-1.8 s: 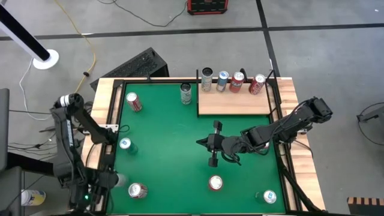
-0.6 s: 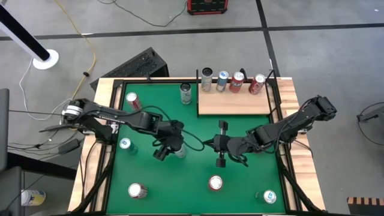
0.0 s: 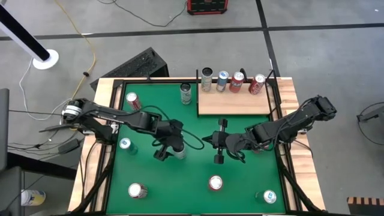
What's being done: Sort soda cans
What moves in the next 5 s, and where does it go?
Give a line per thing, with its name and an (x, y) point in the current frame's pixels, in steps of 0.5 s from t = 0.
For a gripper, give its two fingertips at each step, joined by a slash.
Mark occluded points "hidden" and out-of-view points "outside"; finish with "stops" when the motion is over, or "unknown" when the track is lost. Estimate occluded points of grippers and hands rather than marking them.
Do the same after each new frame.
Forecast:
tall silver can with black top: (179, 150) (179, 150) (179, 150) (179, 150) (179, 150) (185, 144) (208, 116) (210, 102) (208, 95) (207, 93) (206, 92)
robot's left gripper: (181, 140)/(174, 155) (156, 128)/(150, 145) (130, 115)/(128, 131) stops
robot's right gripper: (203, 140)/(203, 139) (197, 142)/(197, 141) (180, 150)/(180, 140) (174, 154)/(174, 138) (175, 153)/(175, 139) (182, 149)/(183, 137) (206, 115)/(213, 106) (207, 96)/(217, 91) (205, 87)/(215, 83) (203, 86)/(213, 82) (203, 86)/(212, 82)

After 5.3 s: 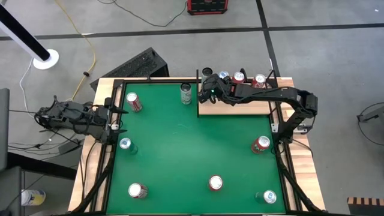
slim teal can: (128, 146) (128, 146) (128, 146) (128, 146) (128, 146) (128, 146) (128, 146) (128, 146) (128, 146) (128, 146) (145, 146)
robot's left gripper: (129, 114)/(127, 131) (129, 114)/(127, 131) (129, 114)/(127, 131) (129, 114)/(127, 131) (129, 114)/(127, 131) (129, 114)/(127, 131) (129, 116)/(127, 132) (136, 135)/(130, 151) (131, 136)/(127, 151) (131, 140)/(129, 152) (142, 141)/(140, 150)
robot's right gripper: (202, 87)/(211, 82) (201, 88)/(212, 82) (201, 83)/(213, 76) (207, 102)/(207, 102) (208, 94)/(208, 94) (209, 92)/(209, 92) (203, 108)/(203, 108) (201, 121)/(202, 121) (201, 122)/(202, 122) (202, 120)/(202, 120) (206, 119)/(207, 118)

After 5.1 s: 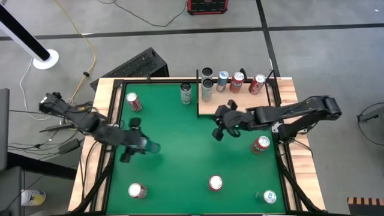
slim teal can: (149, 146) (194, 145) (200, 145) (202, 149) (202, 149) (202, 149) (202, 149) (202, 149) (202, 149) (209, 140) (217, 124)
robot's left gripper: (149, 140)/(147, 150) (196, 139)/(192, 148) (204, 144)/(199, 152) (204, 140)/(197, 154) (172, 128)/(166, 144) (148, 128)/(144, 144) (140, 127)/(135, 143) stops
robot's right gripper: (210, 117)/(210, 117) (228, 110)/(229, 110) (229, 112)/(229, 111) (229, 111)/(229, 111) (215, 126)/(215, 125) (198, 141)/(198, 134) (199, 150)/(199, 133) (200, 152)/(200, 136) (200, 153)/(201, 138) (203, 145)/(205, 134) (220, 110)/(226, 103)

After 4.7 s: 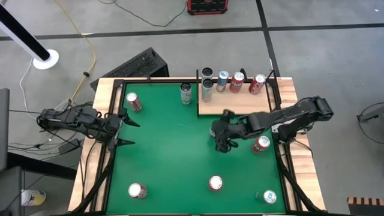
slim teal can: (215, 132) (218, 118) (221, 104) (223, 92) stops
robot's right gripper: (211, 135)/(214, 125) (222, 101)/(230, 95) (219, 94)/(228, 90) (221, 89)/(230, 86) (219, 90)/(228, 87) (217, 91)/(228, 86) (217, 88)/(229, 83) (214, 113)/(221, 107) (214, 175)/(215, 164) (209, 188)/(209, 176) (213, 188)/(212, 173)

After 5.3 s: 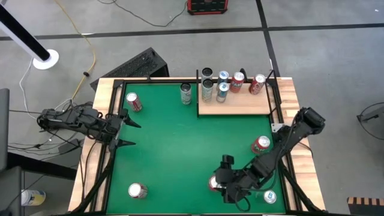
red soda can: (215, 183) (215, 183) (213, 183) (222, 156) (231, 129) (236, 107) (237, 96) stops
robot's right gripper: (214, 188)/(214, 172) (216, 189)/(216, 173) (214, 189)/(214, 174) (215, 180)/(216, 166) (227, 137)/(232, 125) (235, 106)/(242, 97) (235, 97)/(242, 89) (234, 94)/(242, 87) (235, 95)/(242, 88) (234, 92)/(243, 84) (235, 104)/(240, 97)

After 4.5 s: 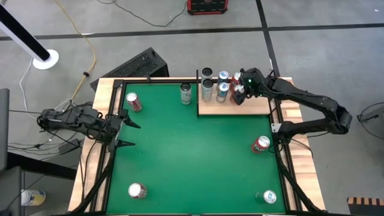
dark red and silver can: (138, 191) (138, 191) (138, 191) (138, 191) (138, 191) (138, 191) (138, 191) (138, 191) (138, 191) (150, 184) (169, 172)
robot's left gripper: (141, 129)/(135, 144) (141, 129)/(135, 144) (141, 129)/(135, 144) (141, 129)/(135, 144) (141, 129)/(135, 144) (142, 131)/(135, 146) (141, 177)/(128, 191) (141, 181)/(132, 195) (142, 184)/(133, 199) (144, 184)/(136, 198) (169, 169)/(162, 181)
robot's right gripper: (234, 92)/(243, 84) (235, 104)/(240, 97) (240, 101)/(240, 100) (240, 97)/(240, 96) (240, 96)/(241, 96) (236, 114)/(236, 114) (224, 140)/(224, 139) (220, 139)/(220, 138) (219, 137)/(219, 136) (219, 137)/(219, 136) (228, 134)/(228, 133)

